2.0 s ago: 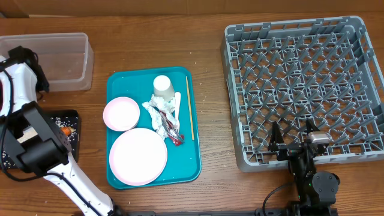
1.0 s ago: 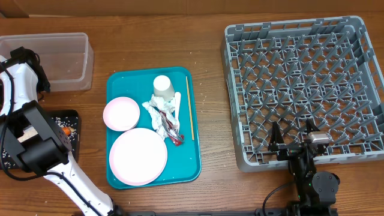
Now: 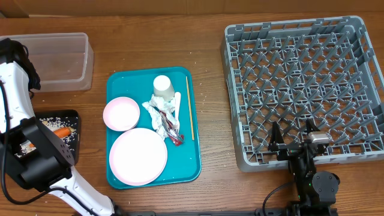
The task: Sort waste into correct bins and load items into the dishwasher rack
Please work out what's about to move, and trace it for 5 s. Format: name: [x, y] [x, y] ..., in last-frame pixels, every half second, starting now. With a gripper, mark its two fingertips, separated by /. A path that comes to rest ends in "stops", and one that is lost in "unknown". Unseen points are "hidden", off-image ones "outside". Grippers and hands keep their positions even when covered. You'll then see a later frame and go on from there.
white bowl: hidden hidden [81, 52] [133, 60] [129, 75] [121, 81] [124, 82] stops
robot's left gripper: outside outside [61, 58]/[61, 58] [126, 57]/[126, 57] [106, 74]/[106, 74] [106, 82]/[107, 82] [105, 85]/[114, 83] [70, 58]/[100, 44] [72, 66]/[99, 48] [111, 99]/[141, 86] [154, 118]/[184, 110]

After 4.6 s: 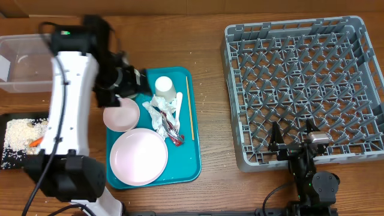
crumpled white napkin: [161, 115] [161, 115] [161, 115] [161, 115] [162, 115] [162, 112] [164, 103] [139, 87] [75, 60] [49, 60] [71, 64]
red and silver wrapper: [171, 128] [171, 128] [171, 128] [171, 129] [170, 131] [169, 128] [167, 118] [143, 100] [86, 68] [55, 67] [76, 79]
robot's left gripper: [123, 104]/[153, 94] [158, 121]/[187, 112] [153, 126]/[180, 115] [155, 132]/[181, 121] [159, 130]/[172, 126] [163, 133]/[163, 133] [165, 116]/[166, 116] [127, 76]/[127, 76] [48, 40]/[48, 40] [29, 55]/[32, 50] [26, 62]/[38, 40]

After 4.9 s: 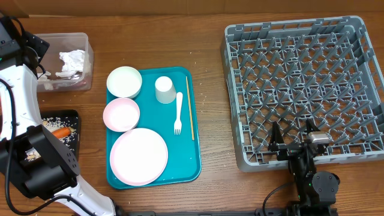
robot's left gripper: [26, 62]/[37, 43] [21, 49]/[39, 19] [65, 92]/[87, 67] [95, 109]/[123, 93] [108, 125]/[135, 112] [77, 126]/[98, 99] [96, 126]/[124, 108] [66, 134]/[84, 104] [50, 148]/[55, 114] [51, 147]/[56, 113] [54, 149]/[56, 114]
robot's right gripper: [275, 123]/[307, 120] [275, 123]/[307, 120] [275, 123]/[307, 120] [275, 123]/[307, 120] [275, 123]/[307, 120] [275, 123]/[307, 120] [275, 123]/[307, 120] [265, 127]/[292, 120] [254, 145]/[270, 124] [262, 125]/[284, 99] [190, 102]/[215, 81]

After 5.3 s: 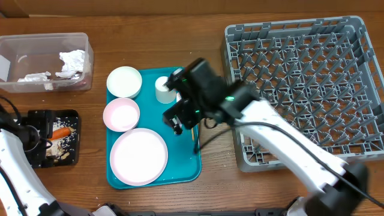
large pink plate: [139, 157] [139, 157] [139, 157] [139, 157] [139, 157] [139, 157] [149, 148] [173, 128] [198, 107] [240, 81] [282, 54]
robot's right gripper: [165, 124]/[188, 104] [140, 157]/[159, 135] [151, 151]/[170, 137] [154, 152]/[170, 139] [155, 149]/[168, 141] [162, 147]/[167, 144] [168, 147]/[168, 147] [182, 139]/[182, 139] [233, 97]/[233, 97] [328, 49]/[328, 49] [342, 43]/[342, 43]

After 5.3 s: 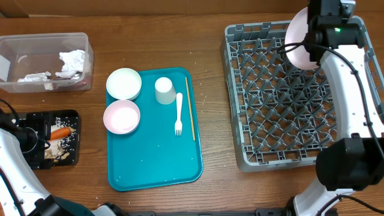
large pink plate: [307, 38] [296, 49] [296, 59] stops
white cup: [165, 91] [165, 91] [165, 91] [165, 91] [165, 91] [165, 91] [165, 91] [165, 91] [166, 91] [168, 93] [208, 72]
robot's right gripper: [338, 44]/[338, 44] [324, 48]/[324, 48] [281, 59]/[312, 54] [248, 37]/[282, 41] [196, 57]/[227, 55] [160, 74]/[192, 69] [145, 86]/[174, 78] [150, 91]/[177, 82] [157, 91]/[175, 85] [162, 93]/[178, 87] [189, 70]/[208, 67]

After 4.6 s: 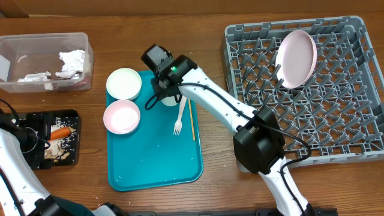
white cup: [169, 93] [218, 67] [318, 57] [361, 72] [356, 83] [344, 92] [334, 98] stops
robot's right gripper: [162, 91]/[178, 85] [205, 60]/[225, 59] [328, 36]/[350, 47] [378, 56]/outside [346, 80]/[360, 94] [336, 82]/[357, 103] [313, 53]/[336, 70] [201, 69]/[228, 68] [160, 96]/[188, 92] [161, 100]/[185, 99] [172, 104]/[192, 107]

